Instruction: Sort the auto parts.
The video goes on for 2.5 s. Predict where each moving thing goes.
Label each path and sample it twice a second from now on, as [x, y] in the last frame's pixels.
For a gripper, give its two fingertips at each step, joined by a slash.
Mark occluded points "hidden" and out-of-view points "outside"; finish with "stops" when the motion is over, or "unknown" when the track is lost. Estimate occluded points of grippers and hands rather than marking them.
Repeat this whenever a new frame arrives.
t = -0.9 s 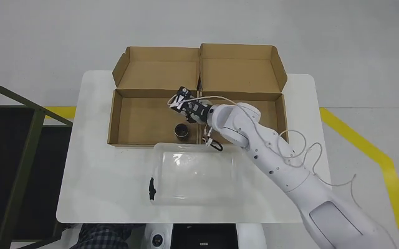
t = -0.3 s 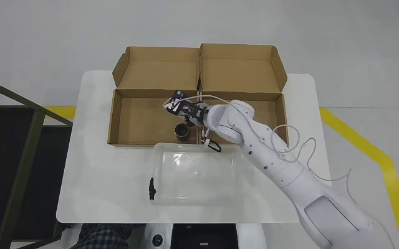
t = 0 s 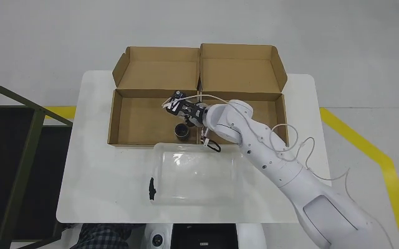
robot's right gripper: [181, 117]/[186, 107] [179, 119]/[186, 105] [170, 117]/[179, 99] [186, 124]/[211, 91] [226, 136]/[264, 107] [260, 146]/[302, 127]

